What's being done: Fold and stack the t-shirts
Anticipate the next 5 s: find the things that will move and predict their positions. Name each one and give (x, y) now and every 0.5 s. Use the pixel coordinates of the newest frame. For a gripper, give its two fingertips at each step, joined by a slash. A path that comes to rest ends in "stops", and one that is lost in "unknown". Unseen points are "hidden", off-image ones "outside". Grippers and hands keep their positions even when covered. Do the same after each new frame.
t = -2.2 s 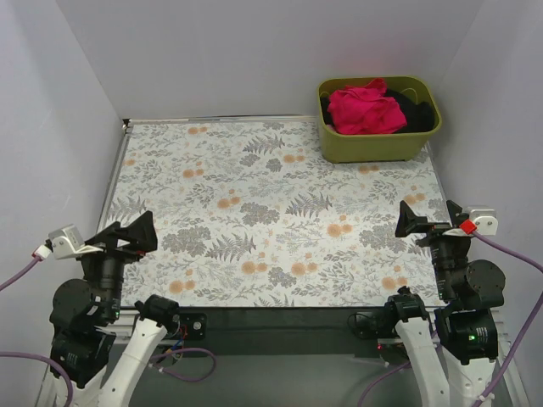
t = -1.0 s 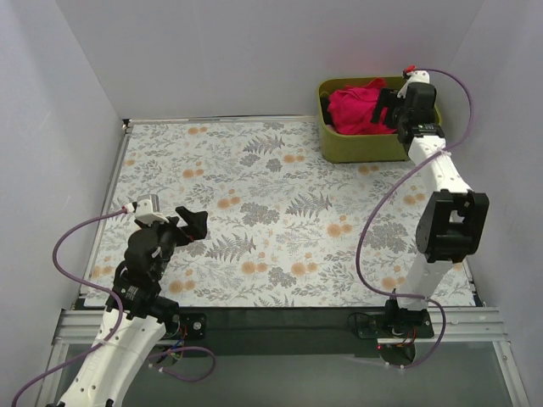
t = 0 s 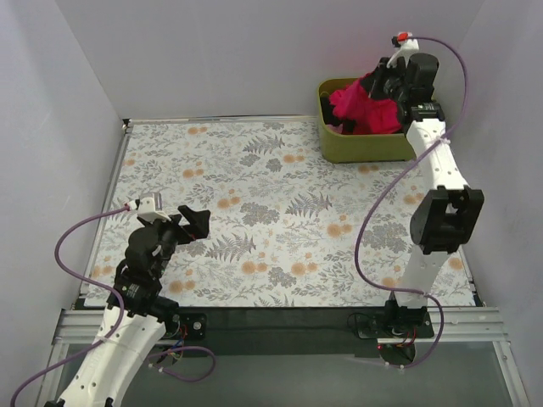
red t-shirt: (367, 106) (329, 141) (293, 192) (280, 225) (277, 230) (277, 230) (274, 230) (262, 230) (252, 222) (253, 221) (260, 212)
robot's left gripper: (181, 214)/(209, 210) (178, 213)/(206, 209) (174, 214)/(202, 208) (183, 216)/(211, 211) (221, 239)/(246, 234) (219, 245)/(243, 242) (222, 240)/(225, 240) (188, 218)/(191, 217) (183, 190)/(208, 181) (210, 226)/(234, 216) (208, 198)/(230, 188)
robot's right gripper: (360, 81)/(361, 81) (239, 154)/(240, 153) (252, 277)/(252, 276) (241, 255)/(249, 247) (331, 205)/(347, 205) (327, 204)/(340, 205) (327, 210)/(332, 211) (346, 229)/(346, 230) (323, 204)/(331, 205) (325, 212)/(333, 213) (336, 232)/(345, 234)

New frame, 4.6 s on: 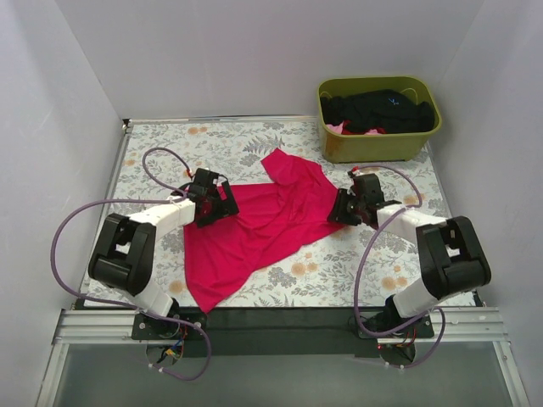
red t-shirt: (254, 221) (261, 210) (261, 210) (261, 210) (262, 211) (263, 212) (266, 215) (269, 221) (268, 218) (266, 216) (266, 214)
robot's left gripper: (212, 222)/(235, 212) (208, 194)/(231, 184) (190, 217)/(215, 203) (177, 260)/(201, 240) (175, 267)/(197, 247) (185, 268)/(190, 262) (174, 247)/(177, 244) (177, 246)/(182, 242) (186, 235)/(204, 221) (196, 232)/(212, 220) (193, 204)/(213, 192)
robot's right gripper: (329, 218)/(337, 220) (338, 233)/(347, 235) (328, 189)/(337, 188) (320, 195)/(328, 194) (323, 193)/(324, 193) (325, 187)/(326, 187) (333, 212)/(334, 211) (336, 294)/(339, 295) (340, 257)/(348, 258) (333, 230)/(341, 231) (327, 194)/(336, 196)

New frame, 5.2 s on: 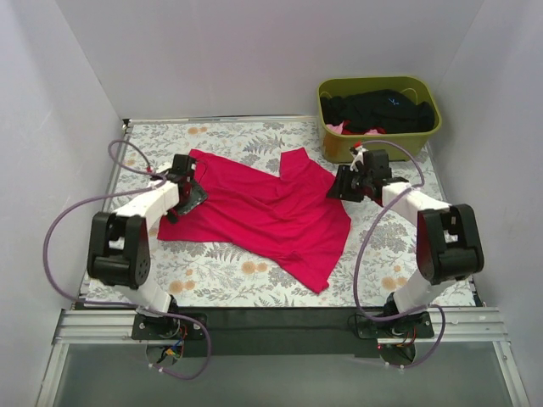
robot's left gripper: (178, 219)/(198, 203) (160, 251)/(173, 232) (155, 245)/(167, 227) (159, 239)/(165, 231) (156, 231)/(158, 229) stops
robot's right gripper: (327, 195)/(337, 197) (329, 226)/(339, 227) (330, 240)/(340, 240) (327, 260)/(339, 259) (324, 282)/(337, 278) (321, 288)/(331, 287) (314, 283)/(315, 283) (288, 309)/(292, 305) (321, 266)/(329, 263) (305, 265)/(313, 261) (285, 260)/(292, 254)

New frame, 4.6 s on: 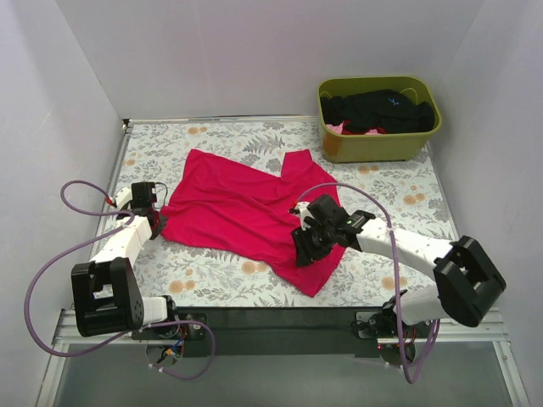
red t-shirt: (264, 216) (264, 218) (264, 219) (264, 220) (264, 220) (264, 220) (263, 220) (261, 218) (259, 216) (248, 185) (236, 161)
robot's left gripper: (155, 231)/(157, 228) (156, 231)/(158, 228) (156, 231)/(158, 228) (156, 231)/(158, 228) (156, 231)/(159, 228) (156, 231)/(159, 228) (156, 231)/(159, 228) (156, 231)/(159, 228) (155, 227)/(157, 225) (116, 105)/(118, 101) (80, 79)/(82, 75)
robot's right gripper: (296, 264)/(305, 259) (281, 264)/(288, 257) (260, 279)/(262, 277) (262, 307)/(269, 297) (307, 283)/(317, 274) (299, 287)/(305, 278) (297, 292)/(302, 283) (300, 293)/(303, 289) (298, 272)/(298, 271) (332, 113)/(333, 112) (388, 96)/(389, 95)

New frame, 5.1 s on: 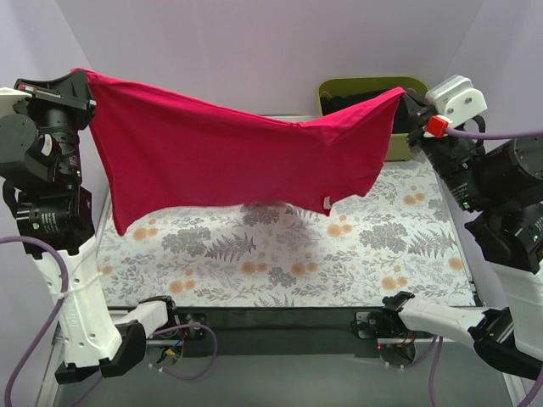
red t-shirt: (233, 156) (241, 131) (249, 107) (250, 126) (250, 156) (250, 186) (250, 190) (250, 189) (250, 187) stops
robot's left gripper: (78, 72)/(80, 68) (105, 59)/(107, 56) (126, 33)/(128, 30) (142, 106)/(144, 104) (153, 196)/(155, 193) (149, 230)/(151, 227) (140, 239)/(142, 236) (141, 228)/(143, 226) (146, 218)/(148, 215) (151, 220)/(153, 218) (150, 215)/(160, 204)
robot's right gripper: (395, 87)/(397, 86) (349, 62)/(350, 61) (341, 15)/(342, 14) (351, 88)/(352, 86) (324, 209)/(324, 208) (325, 241)/(326, 240) (317, 241)/(318, 241) (304, 200)/(304, 199) (302, 188)/(302, 187) (304, 174)/(305, 173) (301, 167)/(306, 158)

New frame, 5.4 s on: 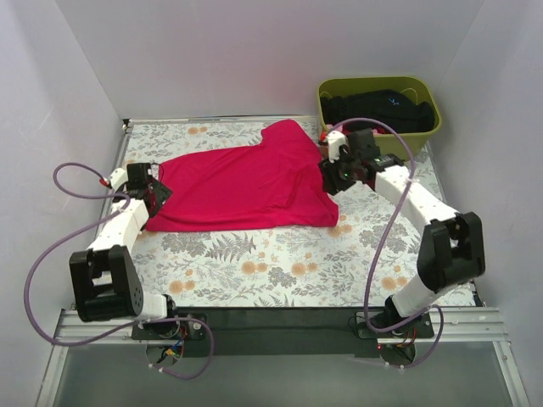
red t-shirt: (249, 184) (249, 184) (249, 184) (252, 185) (256, 191) stops
robot's left gripper: (144, 222)/(162, 199) (151, 242)/(169, 221) (150, 234)/(164, 216) (151, 228)/(156, 221) (148, 244)/(158, 232) (143, 246)/(161, 220) (165, 235)/(190, 216) (168, 230)/(192, 213) (169, 230)/(194, 213) (169, 230)/(194, 213) (159, 239)/(179, 218)
robot's right gripper: (323, 189)/(333, 183) (330, 216)/(339, 213) (326, 219)/(331, 217) (338, 224)/(339, 224) (346, 233)/(348, 233) (317, 212)/(327, 210) (285, 210)/(296, 213) (285, 214)/(295, 218) (278, 210)/(287, 214) (262, 191)/(271, 194) (319, 196)/(331, 196)

